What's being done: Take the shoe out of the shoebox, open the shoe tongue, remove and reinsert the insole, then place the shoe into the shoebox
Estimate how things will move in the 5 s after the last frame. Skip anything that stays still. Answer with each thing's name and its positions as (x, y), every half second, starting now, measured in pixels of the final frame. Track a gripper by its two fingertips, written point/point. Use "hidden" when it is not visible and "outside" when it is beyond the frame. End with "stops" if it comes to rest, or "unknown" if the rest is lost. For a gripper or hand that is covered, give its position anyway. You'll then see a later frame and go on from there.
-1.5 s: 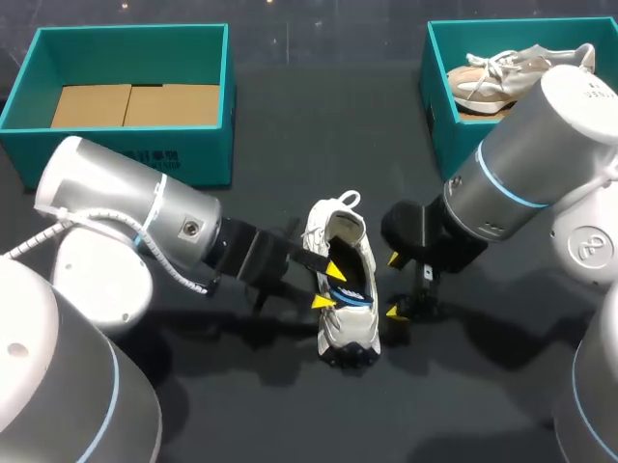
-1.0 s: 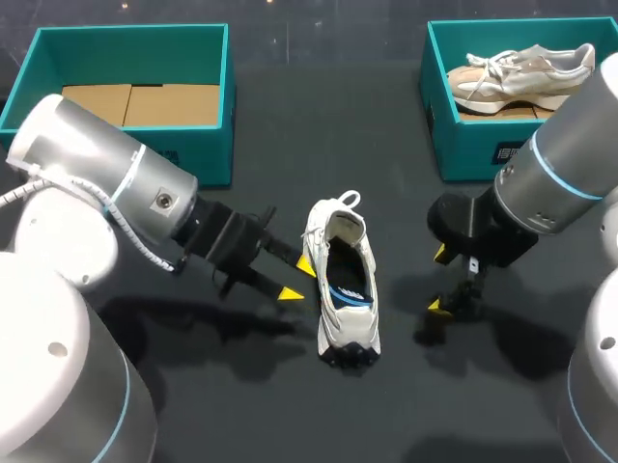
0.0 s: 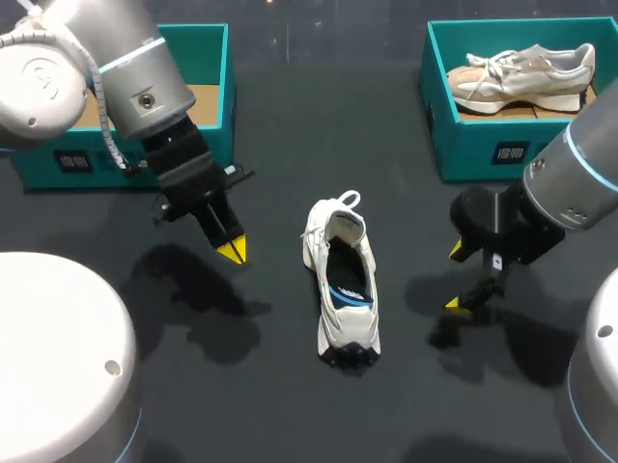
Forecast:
robot's left gripper: (240, 261)/(240, 261) (256, 258)/(256, 258) (297, 262)/(297, 262) (322, 282)/(322, 282) (334, 286)/(334, 286) (341, 298)/(341, 298) (350, 298)/(350, 298) (353, 301)/(353, 301) (351, 318)/(351, 318) (358, 311)/(358, 311) (341, 325)/(341, 325)
robot's right gripper: (451, 311)/(454, 266) (458, 310)/(461, 265) (505, 304)/(509, 260) (510, 306)/(514, 262) stops

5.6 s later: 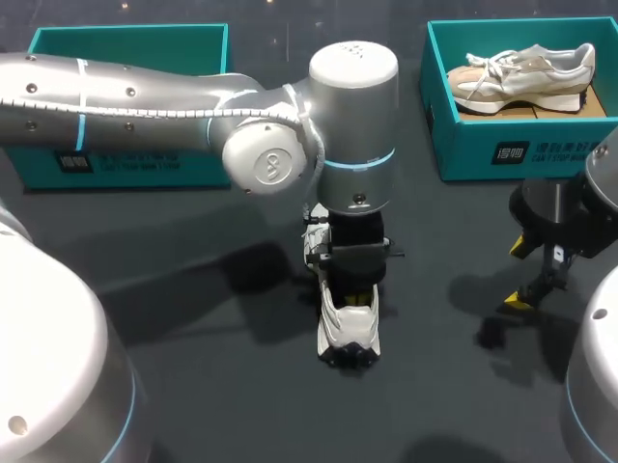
robot's left gripper: (355, 306)/(355, 306) (349, 327)/(349, 327) (359, 324)/(359, 324) (348, 328)/(348, 328) (358, 308)/(358, 308) (349, 287)/(349, 287) (347, 282)/(347, 282) (355, 281)/(347, 283) (361, 277)/(338, 280) (364, 269)/(337, 273) (367, 268)/(330, 273)

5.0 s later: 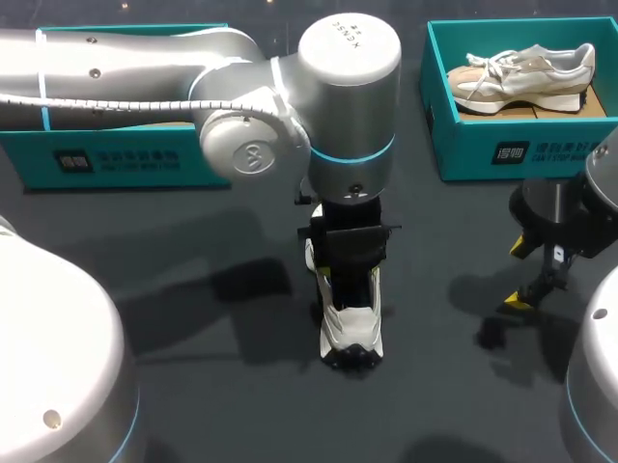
robot's left gripper: (367, 268)/(330, 273) (375, 261)/(324, 269) (373, 249)/(325, 256) (362, 227)/(321, 234) (342, 189)/(316, 193) (352, 193)/(332, 196) (355, 233)/(338, 234) (354, 266)/(337, 267) (353, 258)/(338, 259) (358, 281)/(343, 282) (351, 269)/(330, 273)

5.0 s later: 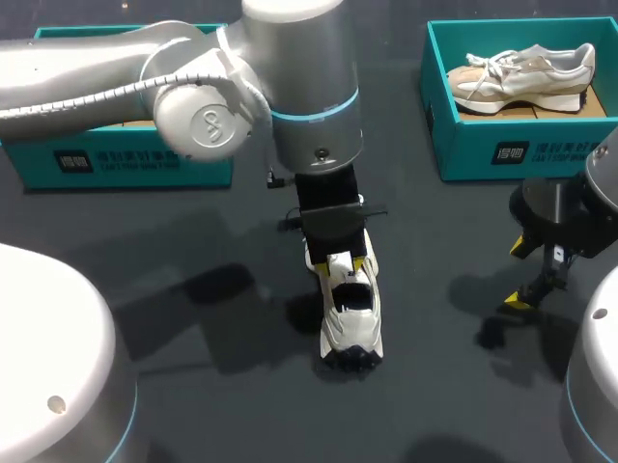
white and black sneaker: (346, 284) (346, 284) (346, 284) (346, 284) (346, 284) (346, 284) (346, 284) (346, 284) (346, 284) (346, 281) (344, 266)
robot's left gripper: (351, 269)/(330, 273) (368, 261)/(312, 280) (370, 259)/(319, 287) (360, 254)/(332, 296) (358, 275)/(344, 322) (361, 299)/(357, 347) (356, 319)/(353, 361) (354, 331)/(355, 365) (351, 335)/(354, 364) (357, 342)/(359, 360) (356, 345)/(357, 352)

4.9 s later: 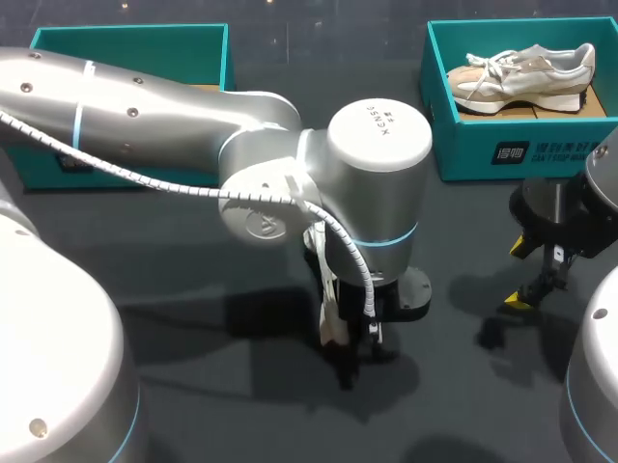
white and black sneaker: (345, 271) (343, 247) (308, 189) (284, 140) (276, 121) (227, 76) (161, 38) (103, 14) (88, 5) (99, 5) (106, 11)
robot's left gripper: (357, 347)/(358, 354) (349, 323)/(349, 330) (316, 259)/(316, 265) (276, 189)/(275, 194) (277, 178)/(276, 182) (232, 129)/(231, 133) (156, 81)/(155, 85) (88, 50)/(86, 53) (56, 29)/(52, 31) (49, 30)/(43, 32) (23, 28)/(15, 28)

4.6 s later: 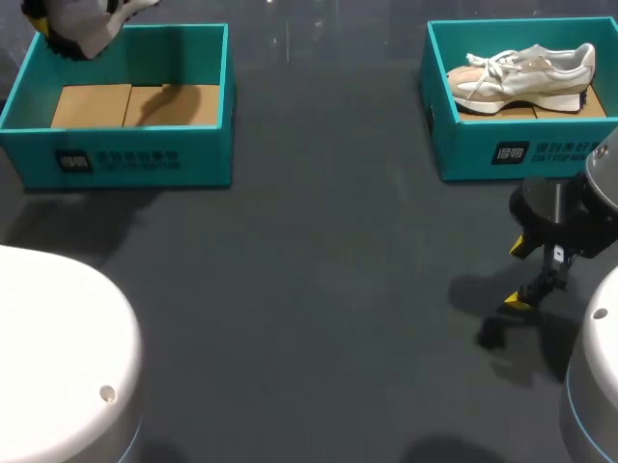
white and black sneaker: (101, 5) (107, 13) (113, 21) (112, 37) (110, 55) (112, 73) (121, 91) (130, 110) (132, 121) (132, 125) (132, 127)
robot's left gripper: (49, 31)/(43, 33) (22, 25)/(14, 26) (21, 17)/(13, 16) (20, 25)/(12, 23) (19, 50)/(11, 47) (20, 53)/(13, 50) (37, 78)/(30, 76) (49, 96)/(42, 93) (49, 113)/(42, 110) (52, 121)/(46, 119) (55, 130)/(48, 127)

